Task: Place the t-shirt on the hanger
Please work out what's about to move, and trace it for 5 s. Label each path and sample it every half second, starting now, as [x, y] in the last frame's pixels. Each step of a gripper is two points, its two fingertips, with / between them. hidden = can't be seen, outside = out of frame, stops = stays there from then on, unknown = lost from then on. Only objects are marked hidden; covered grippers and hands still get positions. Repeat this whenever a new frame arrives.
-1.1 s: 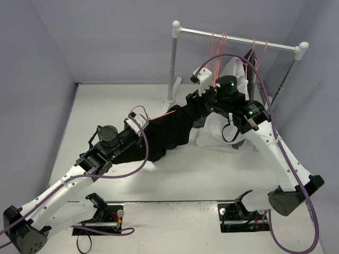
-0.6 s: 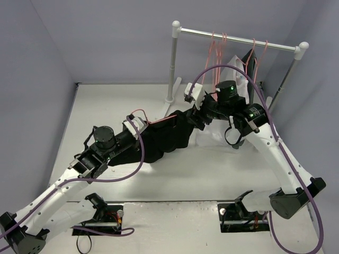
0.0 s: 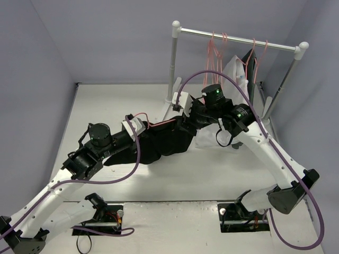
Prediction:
black t-shirt: [159, 141] [164, 143] [172, 142] [167, 124] [158, 95] [167, 88] [194, 94] [209, 108] [206, 118] [199, 112] [196, 108]
pink hanger: [153, 127] [153, 126] [155, 122] [151, 92] [149, 48] [179, 36] [212, 41] [208, 62] [206, 72] [199, 60] [197, 56]
robot's left gripper: [152, 132]/[152, 132] [150, 131]/[150, 131] [135, 117]/[138, 121] [103, 97]/[116, 105] [42, 63]/[70, 66] [47, 69]/[73, 71] [71, 70]/[93, 72] [80, 98]/[99, 99] [83, 106]/[101, 107] [82, 110]/[101, 111] [83, 113]/[102, 114]
robot's right gripper: [179, 128]/[183, 114] [182, 132]/[182, 131] [189, 131]/[189, 131] [192, 126]/[192, 126] [185, 62]/[185, 62] [198, 83]/[198, 83] [232, 70]/[232, 70] [224, 103]/[224, 103] [218, 110]/[218, 110] [205, 82]/[206, 82] [197, 86]/[198, 86]

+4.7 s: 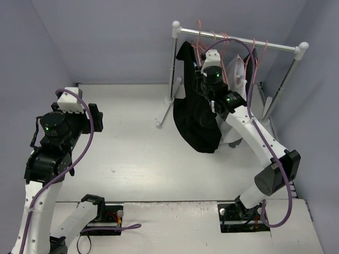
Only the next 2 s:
pink hanger: [198, 53] [196, 59] stops
robot's left gripper: [82, 112]/[101, 112] [83, 112]/[101, 112] [69, 113]/[89, 113] [65, 133]/[86, 132] [66, 138]/[86, 137]
robot's right gripper: [201, 80]/[201, 80] [192, 83]/[209, 82] [264, 105]/[291, 107] [280, 139]/[306, 144] [277, 139]/[304, 144]

